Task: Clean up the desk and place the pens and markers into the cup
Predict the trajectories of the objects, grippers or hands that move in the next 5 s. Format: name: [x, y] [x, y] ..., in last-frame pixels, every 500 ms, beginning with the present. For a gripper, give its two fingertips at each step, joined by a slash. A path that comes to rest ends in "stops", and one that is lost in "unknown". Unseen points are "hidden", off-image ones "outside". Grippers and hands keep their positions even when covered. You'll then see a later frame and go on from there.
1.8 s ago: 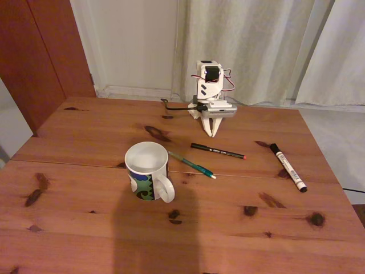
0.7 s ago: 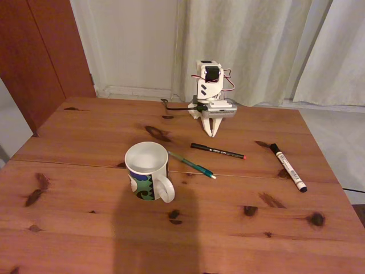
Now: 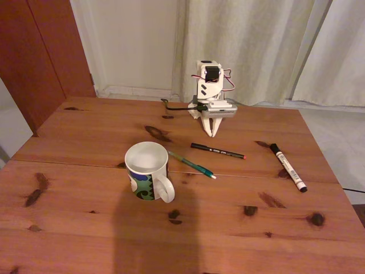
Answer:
gripper: [211, 137]/[211, 137] [203, 136]/[203, 136] [208, 124]/[207, 124] [219, 122]/[219, 122] [253, 131]/[253, 131] [268, 140]/[268, 140] [281, 149]/[281, 149] [285, 150]/[279, 151] [282, 154]/[276, 155] [285, 156]/[279, 158] [282, 158]/[276, 159]

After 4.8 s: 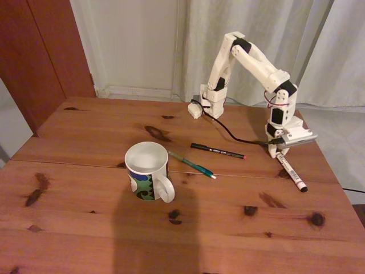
white marker with black cap: [288, 167] [288, 168] [285, 169] [271, 166] [240, 153] [198, 137] [170, 123] [164, 114] [155, 110] [151, 115] [151, 121]
gripper: [282, 158]/[277, 159] [282, 158]/[278, 159] [279, 161]/[276, 161] [266, 149]/[263, 150] [241, 137]/[237, 137] [200, 123]/[196, 122] [174, 110]/[171, 109] [168, 101]/[164, 99] [161, 98]/[158, 96] [157, 103]/[153, 102] [156, 109]/[153, 108]

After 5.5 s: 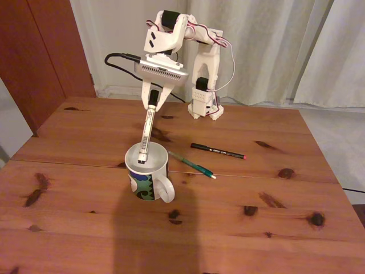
white marker with black cap: [148, 127] [152, 131] [149, 145] [152, 142] [152, 142] [152, 142] [151, 142] [151, 142] [153, 143] [151, 144] [142, 140]
gripper: [154, 115]/[150, 114] [156, 120]/[153, 119] [156, 120]/[144, 117] [156, 121]/[145, 118] [169, 125]/[159, 124] [165, 134]/[156, 131] [161, 138]/[153, 135] [154, 142]/[146, 138] [160, 142]/[153, 139] [157, 141]/[155, 140] [148, 135]/[145, 134]

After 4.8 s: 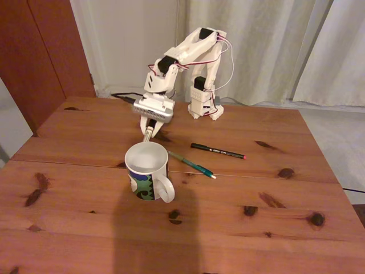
white marker with black cap: [145, 143] [137, 136] [128, 122] [132, 106] [155, 106] [155, 112] [155, 118] [154, 122] [152, 113] [153, 108] [156, 112]
gripper: [149, 138]/[147, 136] [143, 130]/[140, 129] [136, 116]/[133, 114] [141, 105]/[137, 104] [163, 102]/[160, 101] [164, 110]/[161, 109] [162, 114]/[159, 113] [159, 118]/[156, 117] [156, 107]/[153, 106] [156, 105]/[153, 104] [162, 108]/[158, 108]

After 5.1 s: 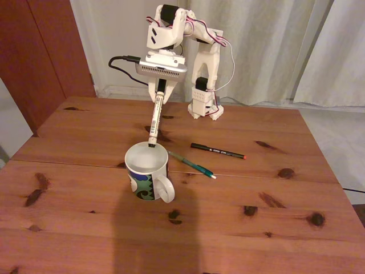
white marker with black cap: [157, 113] [153, 111] [147, 115] [142, 123] [140, 132] [141, 156] stops
gripper: [162, 108]/[158, 108] [158, 101]/[155, 100] [151, 113]/[147, 112] [145, 122]/[142, 121] [144, 123]/[139, 121] [144, 123]/[135, 120] [173, 110]/[164, 108] [192, 111]/[187, 110] [201, 133]/[197, 133] [211, 134]/[204, 135] [211, 135]/[203, 135]

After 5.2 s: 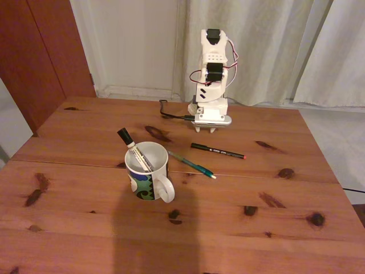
gripper: [209, 135]/[201, 134] [208, 135]/[200, 133] [207, 135]/[200, 133] [202, 135]/[194, 133] [202, 135]/[191, 132] [197, 135]/[187, 130] [200, 140]/[194, 134] [199, 146]/[197, 138] [205, 154]/[203, 146] [209, 154]/[207, 146] [210, 152]/[207, 144]

